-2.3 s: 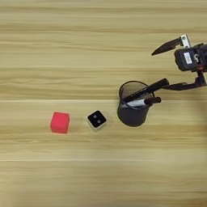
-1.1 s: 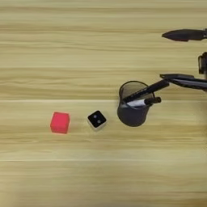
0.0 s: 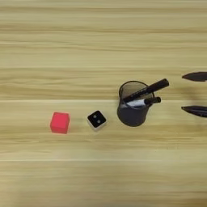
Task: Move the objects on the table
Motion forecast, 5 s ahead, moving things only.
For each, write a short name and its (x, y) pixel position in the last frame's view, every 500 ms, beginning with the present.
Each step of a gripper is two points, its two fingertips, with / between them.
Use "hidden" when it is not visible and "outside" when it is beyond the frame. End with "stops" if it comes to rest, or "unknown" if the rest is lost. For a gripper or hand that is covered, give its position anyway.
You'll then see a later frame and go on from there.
black mesh pen holder with markers: (135, 103) (135, 103) (135, 103) (135, 103) (135, 104) (134, 103) (130, 95) (129, 86) (130, 81) stops
black robot gripper: (182, 77)/(181, 108) (164, 85)/(162, 114) (154, 91)/(151, 119) (147, 94)/(144, 121) (137, 90)/(134, 119) (133, 88)/(128, 116) (128, 78)/(120, 104) (128, 68)/(117, 93) (131, 63)/(119, 87) (132, 65)/(119, 87) (134, 69)/(119, 92)

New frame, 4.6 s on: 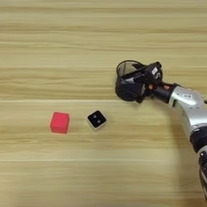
small black and silver cube: (97, 121) (97, 121) (97, 121) (97, 121) (97, 121) (97, 121) (97, 121) (97, 121) (97, 121) (98, 119) (99, 116)
black robot gripper: (132, 65)/(120, 87) (134, 70)/(119, 93) (147, 77)/(134, 98) (144, 90)/(137, 117) (135, 104)/(135, 135) (120, 107)/(118, 138) (112, 110)/(107, 140) (102, 109)/(96, 139) (96, 106)/(89, 135) (95, 105)/(88, 130) (94, 105)/(89, 126)

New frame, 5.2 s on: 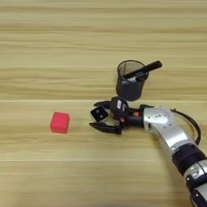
small black and silver cube: (99, 115) (119, 110) (140, 111) (157, 111) (160, 109) (161, 110) (161, 110) (161, 110) hidden hidden hidden
black robot gripper: (93, 105)/(89, 124) (113, 99)/(109, 119) (133, 101)/(130, 119) (149, 102)/(146, 119) (153, 100)/(149, 116) (154, 98)/(148, 118) (150, 88)/(144, 114) (143, 81)/(141, 112) (134, 85)/(135, 120) (126, 93)/(126, 129) (115, 100)/(116, 138)

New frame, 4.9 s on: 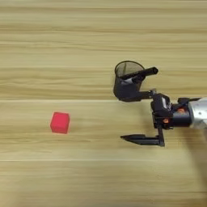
red cube: (60, 123) (60, 123) (60, 123) (60, 123) (60, 122) (60, 120) (60, 119) (60, 114) (59, 108) (72, 94) (85, 81)
black robot gripper: (119, 99)/(120, 137) (100, 104)/(99, 141) (84, 106)/(81, 142) (70, 107)/(65, 142) (61, 108)/(55, 139) (59, 108)/(54, 133) (58, 109)/(53, 126) (56, 104)/(52, 121) (55, 99)/(50, 115) (69, 84)/(63, 101) (82, 69)/(76, 88)

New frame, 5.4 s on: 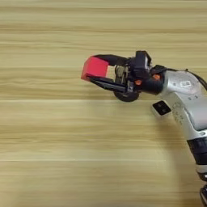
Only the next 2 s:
red cube: (95, 70) (120, 70) (142, 78) (151, 98) (147, 115)
black robot gripper: (93, 57)/(86, 77) (117, 56)/(112, 77) (138, 65)/(136, 86) (146, 86)/(145, 106) (141, 104)/(140, 121)

